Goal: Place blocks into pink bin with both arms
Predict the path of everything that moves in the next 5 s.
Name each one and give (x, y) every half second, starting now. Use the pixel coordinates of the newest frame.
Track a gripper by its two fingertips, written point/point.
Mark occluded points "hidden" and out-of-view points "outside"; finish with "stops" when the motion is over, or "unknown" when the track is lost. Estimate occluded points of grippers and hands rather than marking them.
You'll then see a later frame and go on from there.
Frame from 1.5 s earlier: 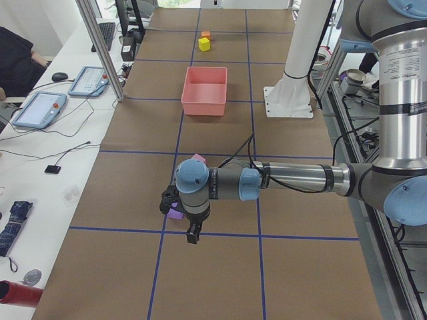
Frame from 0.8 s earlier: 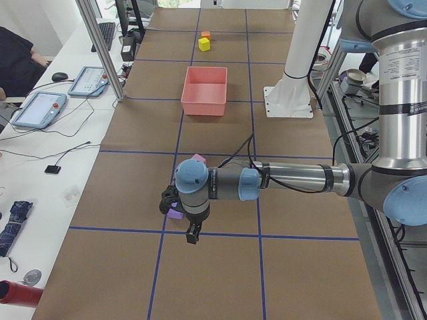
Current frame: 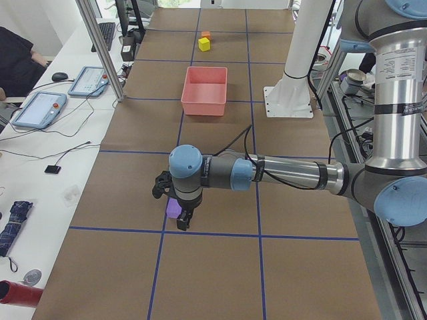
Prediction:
pink block: hidden hidden (197, 164) (197, 164) (197, 164) (197, 164) (197, 164) (197, 162) (197, 160) (197, 145) (196, 117)
robot's left gripper: (187, 226)/(197, 204) (186, 191)/(191, 171) (193, 170)/(193, 151) (195, 164)/(195, 148) (194, 157)/(201, 143) (191, 160)/(201, 148) (190, 165)/(201, 154) (190, 168)/(200, 157) (192, 167)/(198, 159) (192, 150)/(197, 142) (185, 125)/(189, 116)
robot's right gripper: (214, 4)/outside (209, 6)/(208, 1) (208, 11)/(207, 6) (208, 12)/(207, 7) (208, 12)/(208, 8) (208, 12)/(208, 8) (208, 12)/(208, 8) (208, 12)/(208, 8) (207, 12)/(206, 7) (204, 12)/(203, 8) (204, 25)/(201, 20)

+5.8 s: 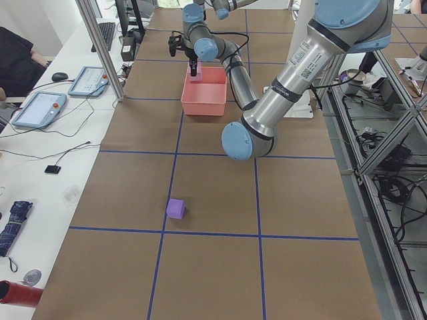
pink block: (195, 73) (199, 70) (202, 68) (204, 78) (206, 91) hidden hidden hidden hidden hidden (201, 94)
yellow block: hidden hidden hidden hidden hidden hidden hidden (189, 35) (192, 43) (196, 51) (200, 59)
robot's left gripper: (193, 76)/(193, 67) (200, 74)/(200, 66) (202, 73)/(201, 65) (206, 75)/(205, 67) (206, 74)/(205, 62) (199, 73)/(198, 60) (183, 88)/(186, 77) (160, 134)/(169, 120) (155, 177)/(166, 161) (157, 207)/(168, 189) (160, 216)/(166, 195)
robot's right gripper: (206, 39)/(201, 34) (205, 44)/(201, 38) (207, 45)/(202, 40) (208, 47)/(203, 42) (206, 47)/(202, 44) (201, 44)/(198, 40) (192, 37)/(191, 34) (188, 35)/(189, 33) (190, 42)/(191, 40) (193, 51)/(195, 48) (199, 62)/(201, 58)

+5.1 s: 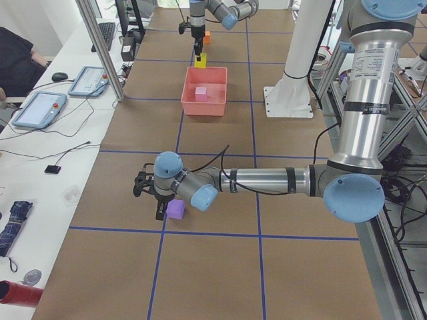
purple block: (175, 209) (175, 209) (175, 209) (175, 209) (174, 190) (172, 159) (169, 128) (173, 109) (183, 98) (193, 88) (197, 86)
yellow block: (200, 60) (203, 63) (206, 65) (208, 68) hidden hidden hidden hidden hidden (206, 81) (206, 81)
robot's left gripper: (161, 216)/(166, 195) (168, 213)/(171, 194) (174, 216)/(177, 197) (176, 218)/(180, 200) (178, 216)/(180, 204) (172, 199)/(174, 189) (169, 146)/(169, 135) (180, 102)/(178, 93) (193, 88)/(190, 80) (198, 90)/(195, 82) (201, 90)/(199, 82)
robot's right gripper: (200, 62)/(201, 58) (203, 66)/(204, 62) (205, 68)/(206, 64) (209, 71)/(209, 67) (209, 70)/(210, 64) (202, 60)/(205, 53) (198, 40)/(199, 34) (204, 27)/(201, 20) (208, 24)/(205, 18) (207, 29)/(205, 23) (208, 35)/(206, 29)

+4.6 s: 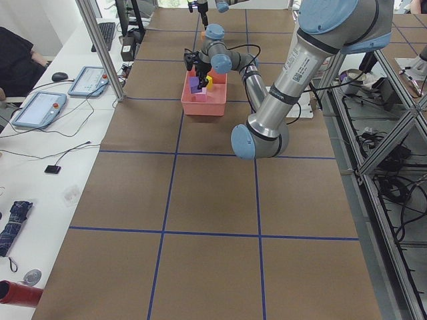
purple block: (195, 85) (197, 86) (199, 87) (201, 91) (204, 96) (207, 100) stops
orange block: (206, 37) (206, 37) (206, 37) (202, 34) (198, 29) (194, 25) (193, 29) (193, 33) (201, 52) (208, 68) (213, 83)
robot's left gripper: (199, 90)/(197, 82) (201, 90)/(199, 83) (202, 91)/(200, 84) (206, 93)/(204, 86) (208, 93)/(204, 80) (205, 92)/(203, 79) (197, 107)/(198, 95) (188, 128)/(193, 116) (183, 149)/(190, 136) (179, 169)/(189, 155) (177, 172)/(186, 158)
robot's right gripper: (207, 30)/(205, 25) (209, 36)/(206, 30) (208, 38)/(205, 32) (208, 39)/(206, 33) (206, 37)/(204, 33) (196, 26)/(195, 23) (190, 18)/(190, 15) (194, 34)/(195, 30) (203, 56)/(204, 52) (208, 66)/(209, 61) (207, 67)/(208, 61)

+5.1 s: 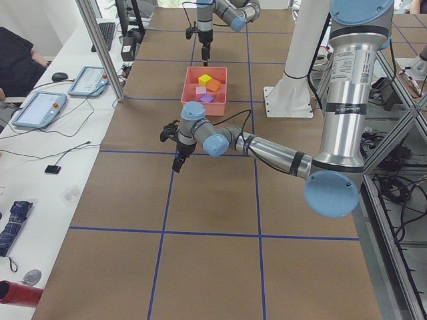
robot's left gripper: (177, 172)/(186, 158) (172, 176)/(181, 161) (160, 196)/(172, 179) (159, 215)/(173, 196) (172, 233)/(184, 212) (177, 240)/(187, 218) (177, 238)/(186, 215) stops
robot's right gripper: (206, 67)/(208, 60) (197, 49)/(200, 43) (195, 24)/(194, 17) (206, 8)/(202, 3) (210, 8)/(207, 3) (211, 10)/(209, 5) (211, 10)/(209, 5) (210, 9)/(208, 4) (208, 4)/outside stops

